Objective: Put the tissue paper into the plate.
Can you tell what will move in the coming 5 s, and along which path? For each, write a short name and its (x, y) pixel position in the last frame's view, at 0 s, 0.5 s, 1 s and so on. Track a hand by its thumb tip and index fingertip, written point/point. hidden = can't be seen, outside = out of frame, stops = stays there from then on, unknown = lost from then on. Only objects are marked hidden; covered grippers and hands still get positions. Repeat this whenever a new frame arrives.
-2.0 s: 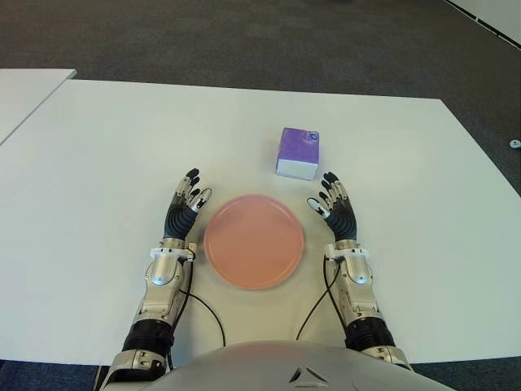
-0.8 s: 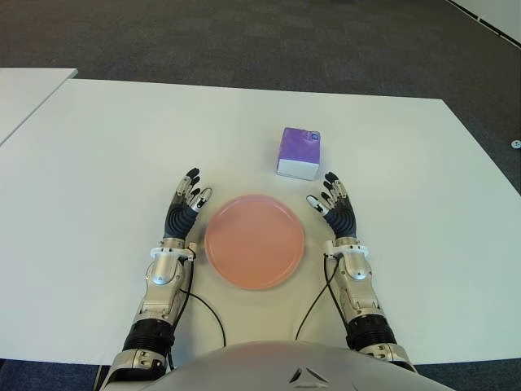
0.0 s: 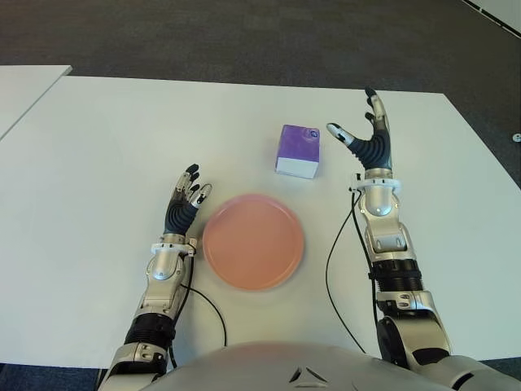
purple tissue pack: (298, 152) (298, 152) (298, 152) (305, 151) (318, 149) (329, 147) (332, 147) (332, 150) (330, 154) (330, 158) (336, 165)
right robot hand: (328, 125)/(367, 90) (297, 132)/(325, 87) (281, 147)/(299, 109) (279, 155)/(293, 122) (289, 158)/(304, 125) (298, 160)/(314, 129) (301, 159)/(317, 128) (300, 165)/(316, 133) (299, 171)/(314, 138) (300, 179)/(313, 145) (311, 192)/(320, 153)

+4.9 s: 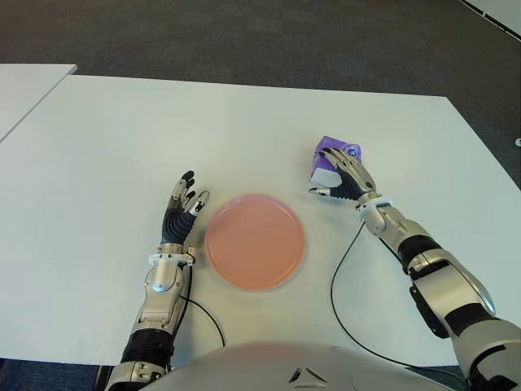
purple tissue pack: (335, 164) (343, 170) (351, 177) stops
right robot hand: (309, 191)/(319, 152) (318, 199)/(327, 159) (326, 207)/(334, 165) (328, 209)/(335, 166) (339, 195)/(350, 142) (360, 171)/(381, 105) (367, 149)/(390, 83) (363, 151)/(380, 89) (357, 168)/(368, 109) (346, 194)/(353, 152) (344, 193)/(345, 151)

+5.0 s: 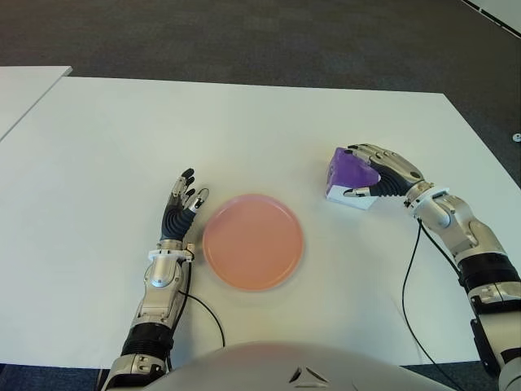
purple tissue pack: (353, 178) (353, 178) (353, 178) (353, 178) (353, 178) (353, 178) (353, 178) (349, 177) (343, 177) (338, 176) (334, 176)
right robot hand: (344, 193)/(345, 151) (345, 190)/(347, 149) (347, 188)/(350, 148) (348, 186)/(351, 147) (347, 189)/(350, 150) (345, 191)/(348, 152) (343, 194)/(345, 155) (337, 195)/(340, 156) (330, 196)/(334, 156) (323, 197)/(328, 157) (319, 197)/(324, 157)

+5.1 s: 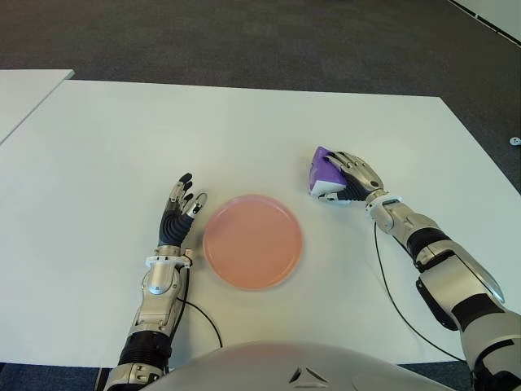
purple tissue pack: (334, 176) (334, 176) (334, 176) (333, 176) (333, 175) (332, 175) (333, 176) (333, 176) (333, 170) (322, 134) (302, 135)
right robot hand: (318, 197)/(324, 157) (318, 197)/(323, 157) (318, 197)/(323, 157) (317, 195)/(324, 156) (315, 193)/(324, 155) (314, 192)/(325, 155) (314, 192)/(325, 155) (314, 192)/(325, 156) (313, 182)/(326, 148) (305, 153)/(324, 112) (292, 160)/(307, 113)

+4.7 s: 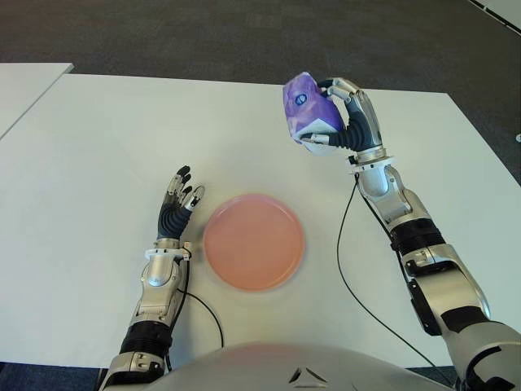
purple tissue pack: (315, 113) (294, 149) (272, 184) (255, 216) (255, 231) (255, 242) (254, 247) (255, 249) (256, 248) (259, 248) (260, 248)
right robot hand: (300, 138)/(322, 93) (286, 175)/(297, 127) (272, 212)/(273, 160) (261, 245)/(253, 191) (261, 258)/(249, 208) (259, 268)/(245, 221) (256, 277)/(237, 226) (254, 282)/(227, 226) (252, 283)/(223, 225) (261, 276)/(228, 221) (277, 254)/(236, 199)

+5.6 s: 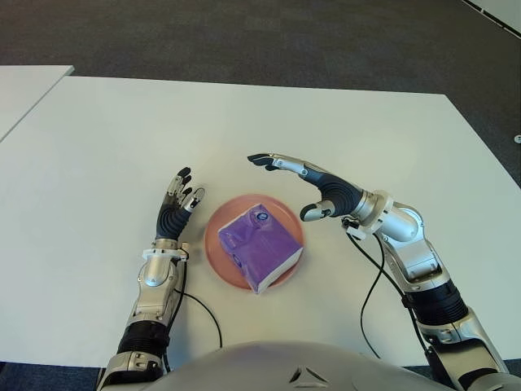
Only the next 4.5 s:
right robot hand: (301, 216)/(248, 158) (300, 217)/(245, 158) (300, 218)/(245, 158) (300, 218)/(244, 157) (298, 217)/(243, 157) (297, 216)/(243, 157) (297, 216)/(243, 158) (308, 187)/(280, 134) (347, 147)/(352, 115) (375, 149)/(386, 142)

